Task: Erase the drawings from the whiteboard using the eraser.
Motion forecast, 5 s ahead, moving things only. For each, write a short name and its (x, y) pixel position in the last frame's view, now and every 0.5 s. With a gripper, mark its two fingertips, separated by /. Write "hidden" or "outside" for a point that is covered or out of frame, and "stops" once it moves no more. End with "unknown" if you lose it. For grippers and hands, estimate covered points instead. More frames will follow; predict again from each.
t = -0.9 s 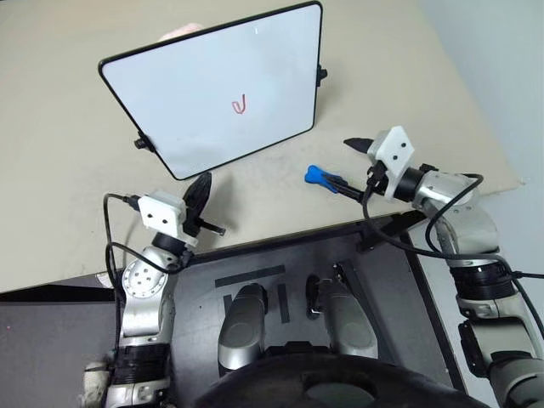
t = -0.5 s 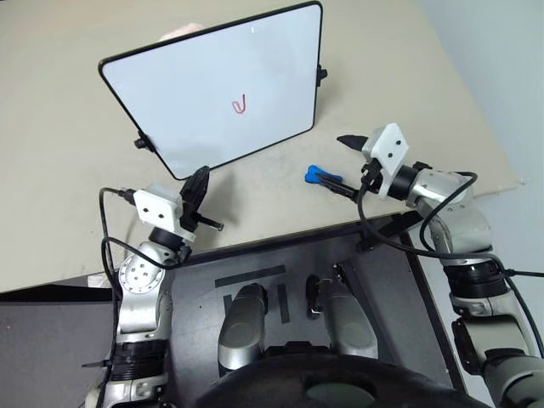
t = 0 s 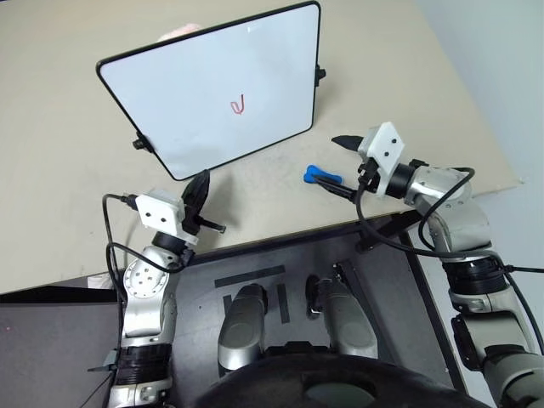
blue bone-shaped eraser: (324, 178) (324, 178) (324, 177) (314, 166) (256, 124) (244, 105) (246, 105) (248, 115) (246, 95) (244, 76) (244, 81)
black-framed whiteboard: (223, 90) (223, 90) (223, 90) (222, 90) (220, 89) (213, 88) (210, 86) (208, 88) (205, 88) stops
right gripper: (332, 139)/(312, 176) (335, 154)/(317, 186) (328, 162)/(313, 188) (311, 160)/(307, 169) (253, 117)/(252, 128) (239, 96)/(240, 109) (240, 96)/(241, 109) (244, 106)/(244, 119) (242, 86)/(242, 99) (241, 65)/(240, 78) (241, 71)/(240, 84)

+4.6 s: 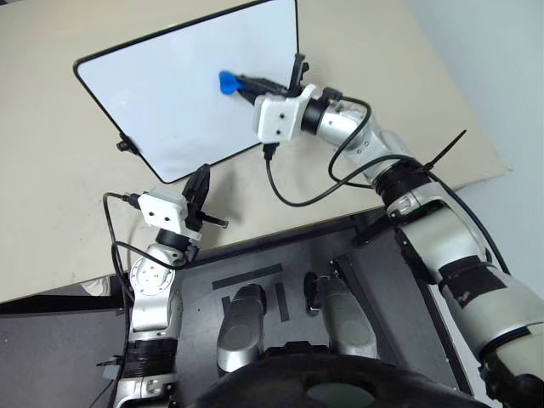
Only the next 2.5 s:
blue bone-shaped eraser: (241, 86) (245, 79) (249, 73) (256, 85) (288, 136) (313, 177)
right gripper: (237, 76)/(237, 90) (242, 69)/(241, 83) (246, 62)/(244, 76) (253, 74)/(251, 89) (286, 118)/(280, 146) (316, 146)/(309, 184)

